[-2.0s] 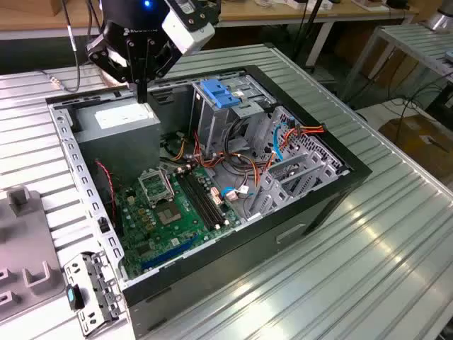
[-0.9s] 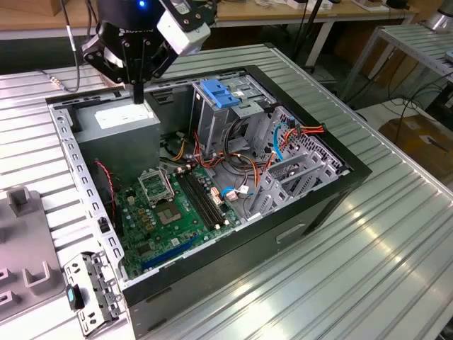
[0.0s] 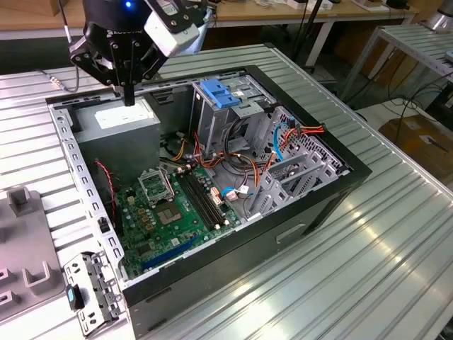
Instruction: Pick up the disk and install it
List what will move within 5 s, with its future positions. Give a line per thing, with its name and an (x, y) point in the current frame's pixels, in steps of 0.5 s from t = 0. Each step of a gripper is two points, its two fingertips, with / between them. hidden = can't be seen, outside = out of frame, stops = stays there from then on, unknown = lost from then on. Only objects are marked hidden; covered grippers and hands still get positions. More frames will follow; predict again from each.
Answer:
gripper: (131, 104)/(131, 104) (124, 106)/(124, 106) (121, 107)/(120, 107) (117, 108)/(117, 108) (113, 109)/(113, 109) (110, 110)/(110, 110) (108, 111)/(108, 111) (104, 112)/(103, 112) (100, 113)/(99, 113) (95, 114)/(95, 114) (90, 116)/(90, 116)

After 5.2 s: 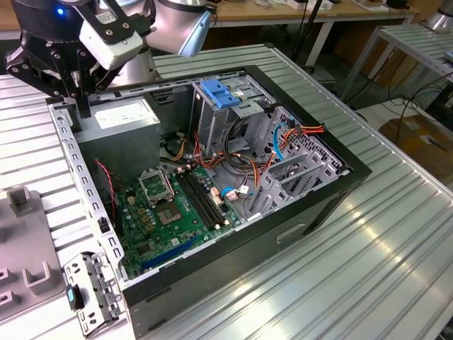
gripper: (88, 116)/(87, 116) (83, 118)/(83, 118) (77, 120)/(76, 120) (70, 121)/(70, 122) (64, 123)/(63, 123) (58, 125)/(57, 125) (57, 125)/(56, 125) (57, 125)/(56, 125) (50, 126)/(50, 126) (44, 125)/(44, 125) (40, 125)/(40, 125)

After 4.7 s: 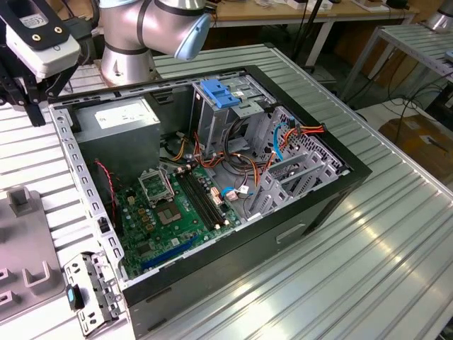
gripper: (43, 125)/(42, 125) (38, 124)/(38, 125) (35, 124)/(34, 124) (35, 124)/(34, 125) (34, 124)/(33, 125) (30, 125)/(30, 125) (20, 126)/(20, 126) (14, 127)/(14, 127) (9, 127)/(8, 127) (3, 128)/(3, 128) outside

